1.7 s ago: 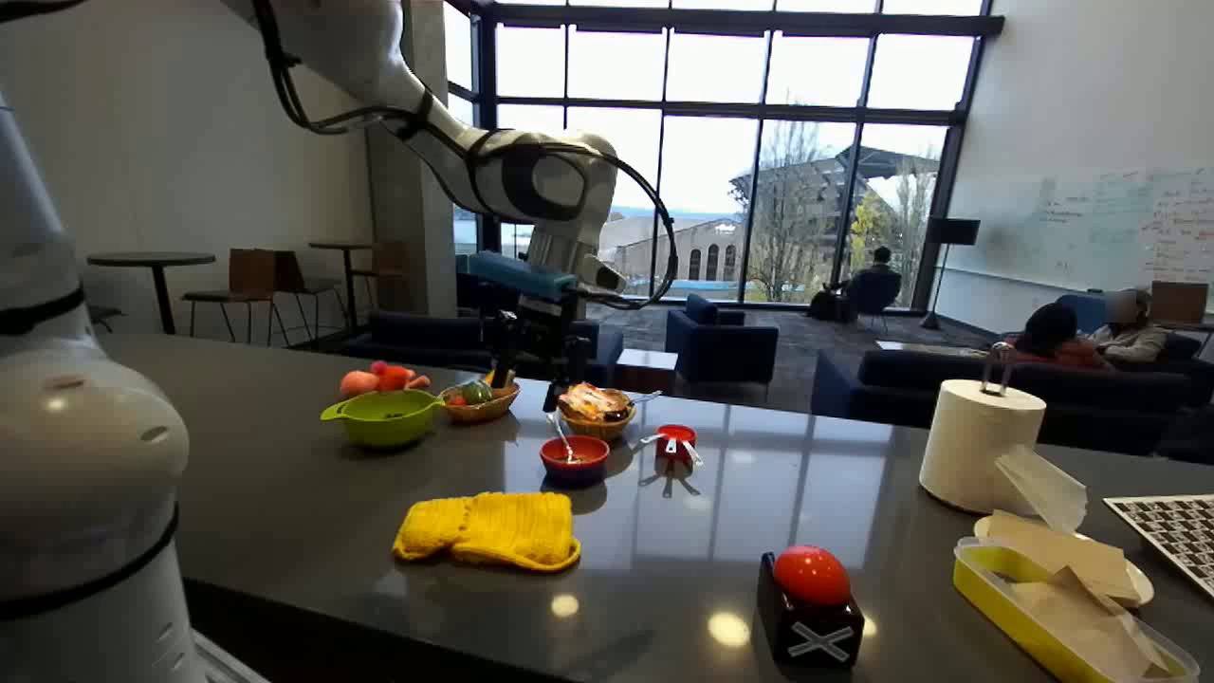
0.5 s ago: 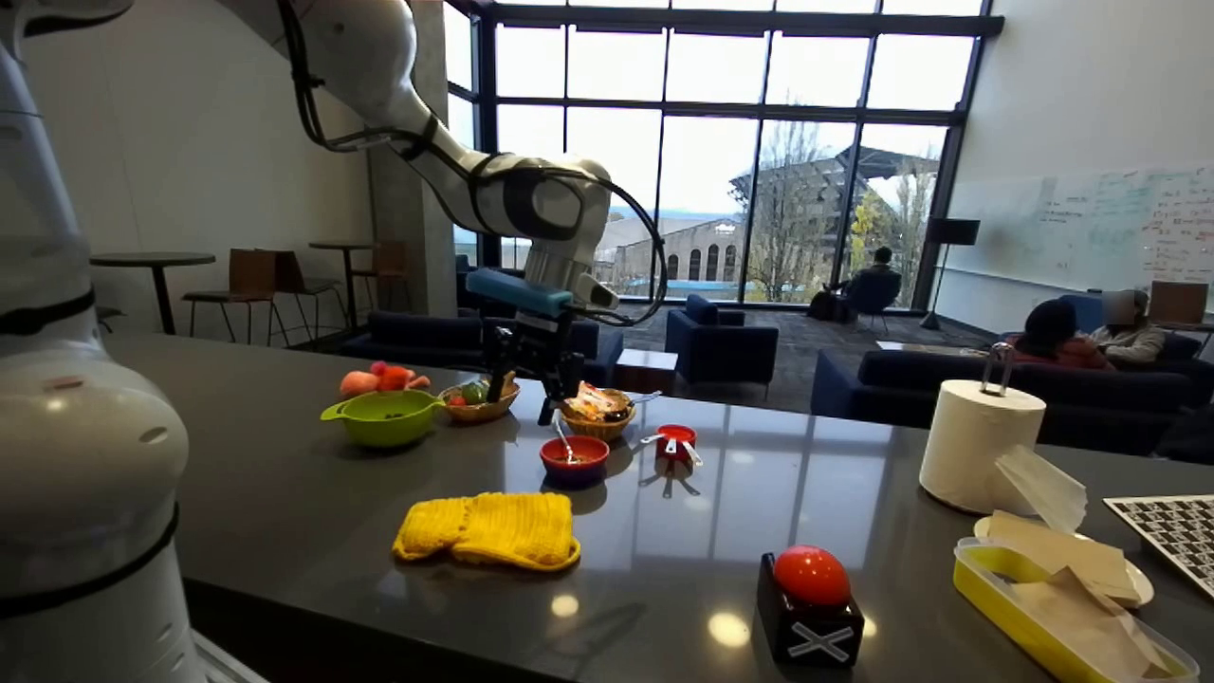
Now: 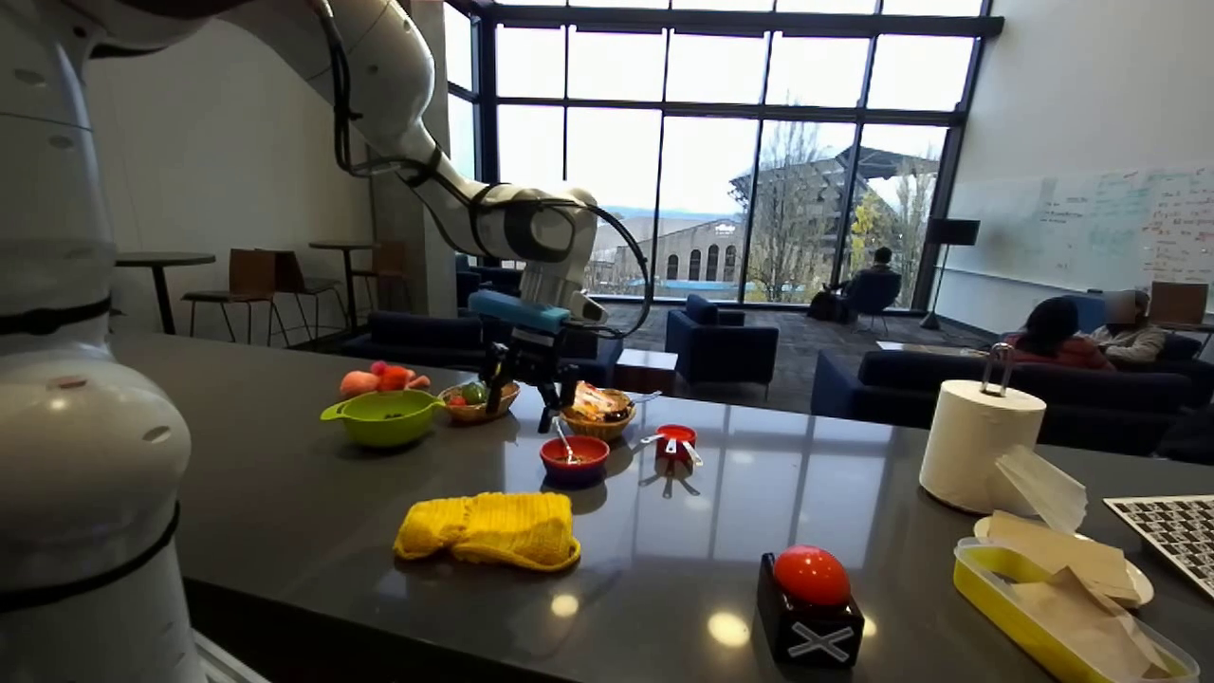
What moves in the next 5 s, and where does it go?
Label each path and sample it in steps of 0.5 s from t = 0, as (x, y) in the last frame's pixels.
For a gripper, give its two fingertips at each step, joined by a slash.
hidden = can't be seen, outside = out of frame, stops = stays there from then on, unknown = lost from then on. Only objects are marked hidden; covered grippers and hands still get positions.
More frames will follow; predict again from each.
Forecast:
black robot gripper: (489, 417)/(543, 431) (499, 417)/(549, 429) (490, 419)/(539, 430) (477, 422)/(526, 431) (465, 425)/(512, 432) (452, 430)/(500, 438) (450, 436)/(495, 444) (437, 436)/(483, 442) (427, 439)/(473, 444) (417, 442)/(463, 446) (412, 447)/(458, 452)

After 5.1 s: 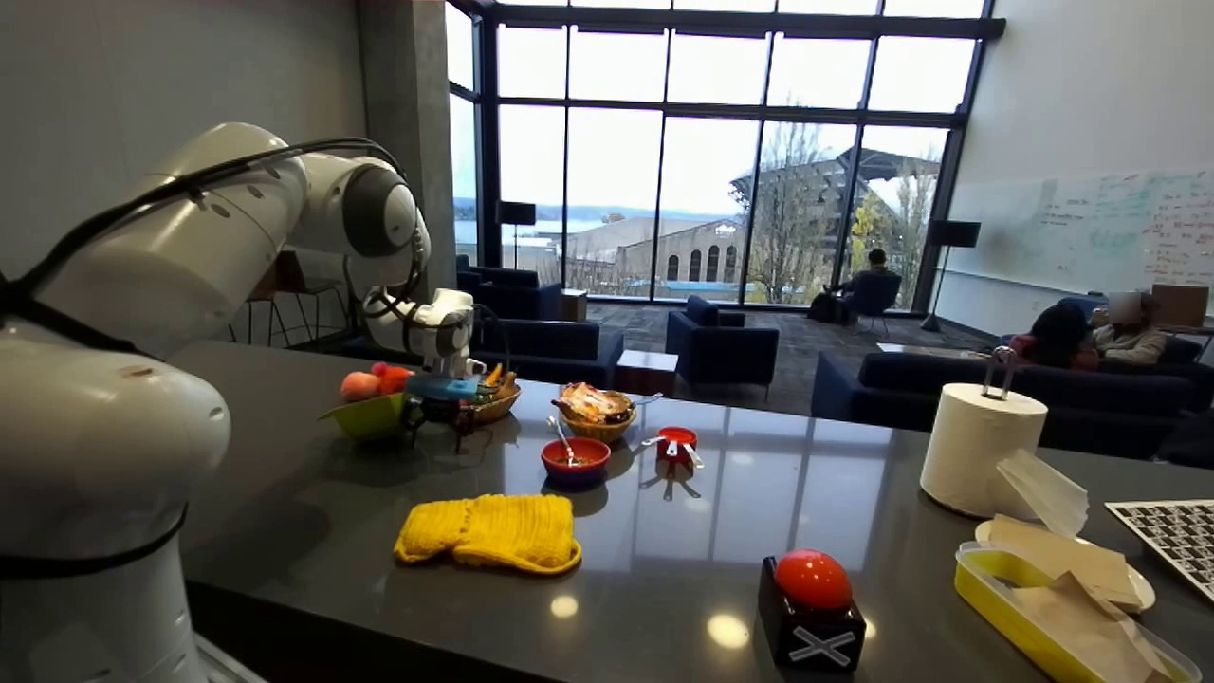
green plastic colander: (374, 414) (384, 419) (385, 419) (385, 419) (385, 419) (385, 419) (385, 419) (383, 420) (373, 423) (362, 426) (350, 430)
black robot gripper: (412, 448)/(457, 453) (447, 457)/(493, 459) (457, 429)/(503, 429) (450, 411)/(494, 411) (425, 406)/(470, 408) (412, 410)/(458, 414) (399, 414)/(445, 420) (390, 419)/(432, 426) (394, 425)/(423, 430) (399, 432)/(413, 435) (398, 437)/(402, 439)

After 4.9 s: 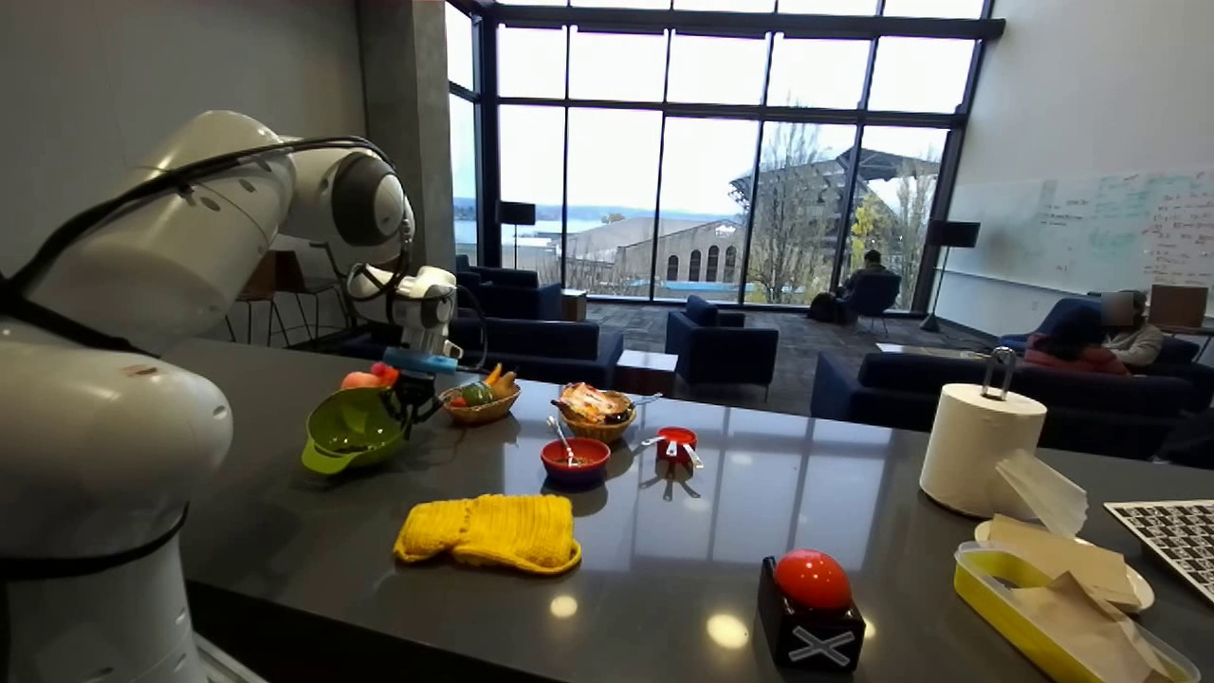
green plastic colander: (355, 429) (337, 433) (320, 437) (292, 440) (265, 442) (247, 447) (231, 454) (215, 461) stops
black robot gripper: (402, 436)/(406, 438) (387, 439)/(391, 440) (372, 441)/(376, 442) (347, 442)/(351, 442) (319, 443)/(322, 443) (294, 447)/(303, 448) (271, 452)/(287, 455) (248, 457)/(270, 461) (259, 428)/(294, 432) (273, 398)/(320, 401) (312, 379)/(363, 383)

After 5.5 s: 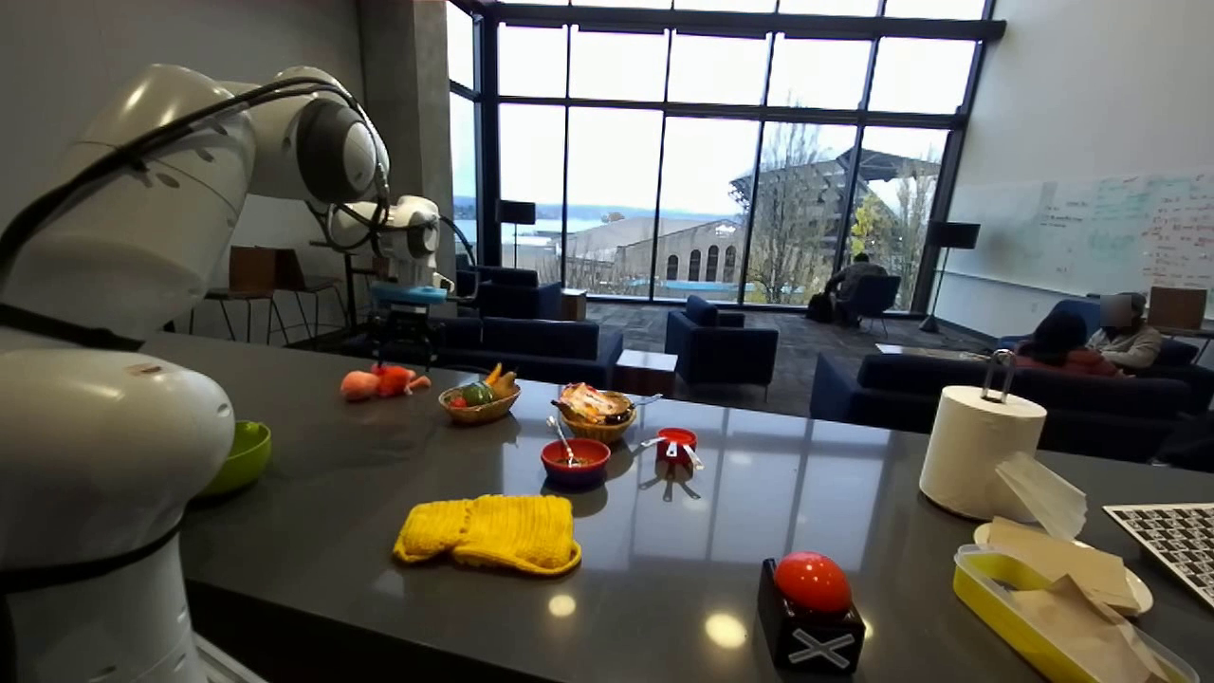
black robot gripper: (377, 370)/(425, 376) (406, 377)/(452, 383) (429, 386)/(472, 390) (452, 391)/(490, 396) (461, 398)/(498, 405) (470, 405)/(505, 413) (478, 411)/(504, 417) (490, 414)/(497, 415) (493, 414)/(499, 416) stops

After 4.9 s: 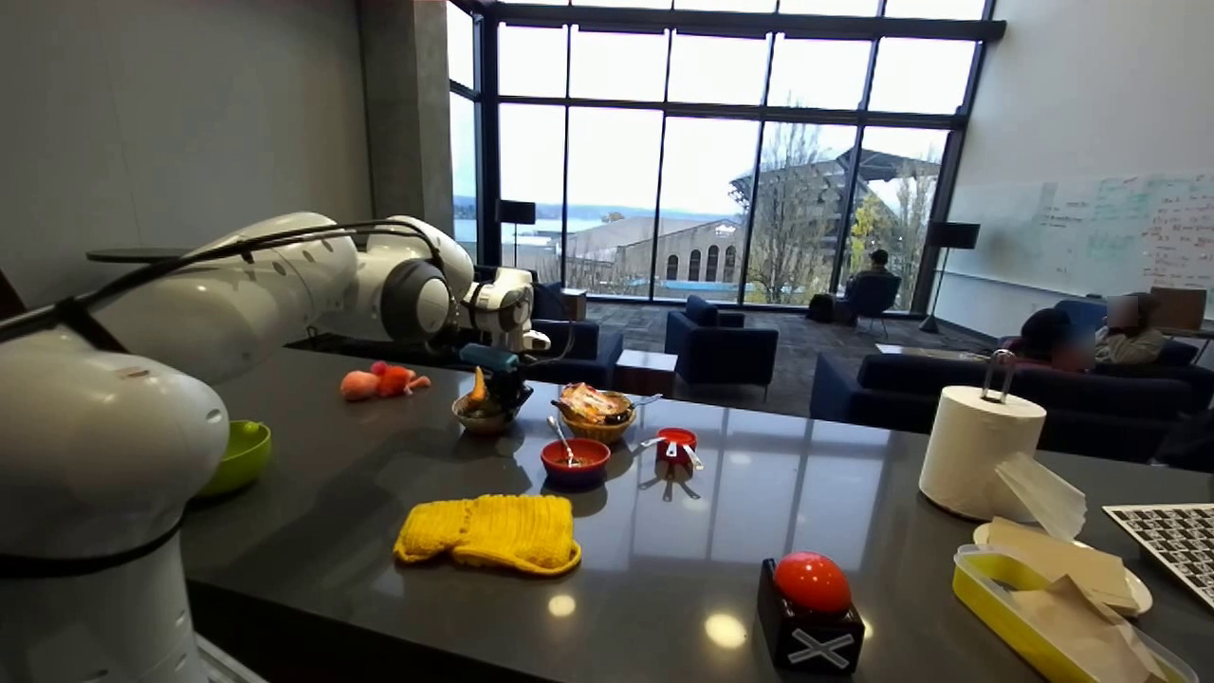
wicker basket of toy vegetables: (486, 412) (475, 419) (458, 433) (431, 451) (387, 468) (344, 479) (327, 471) (326, 467) (330, 465) stops
black robot gripper: (503, 419)/(508, 421) (492, 425)/(498, 427) (473, 435)/(479, 437) (447, 449)/(453, 451) (408, 466)/(413, 468) (365, 474)/(371, 476) (348, 465)/(354, 467) (343, 457)/(359, 466) (343, 448)/(374, 467) (367, 442)/(409, 464) (406, 436)/(455, 453)

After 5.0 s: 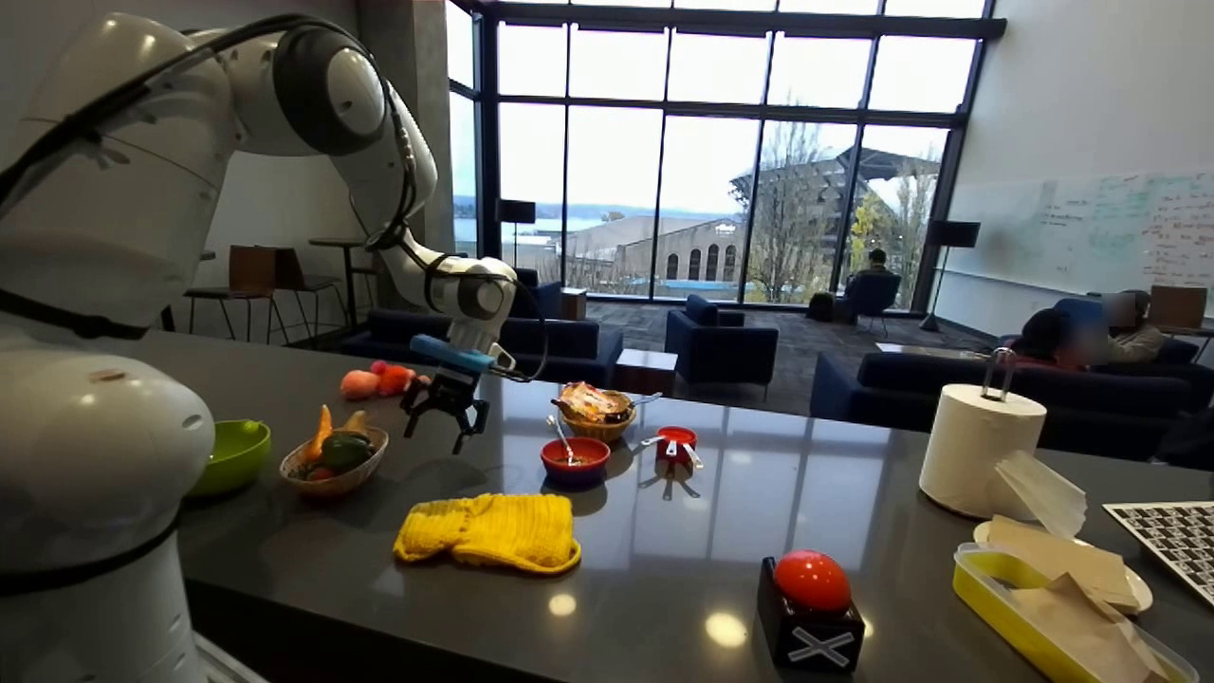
black robot gripper: (406, 436)/(455, 453) (443, 428)/(495, 438) (472, 423)/(525, 426) (490, 425)/(542, 427) (500, 439)/(551, 438) (509, 449)/(557, 448) (522, 453)/(569, 453) (530, 464)/(575, 462) (533, 472)/(576, 469) (548, 472)/(570, 469) (558, 472)/(565, 471)

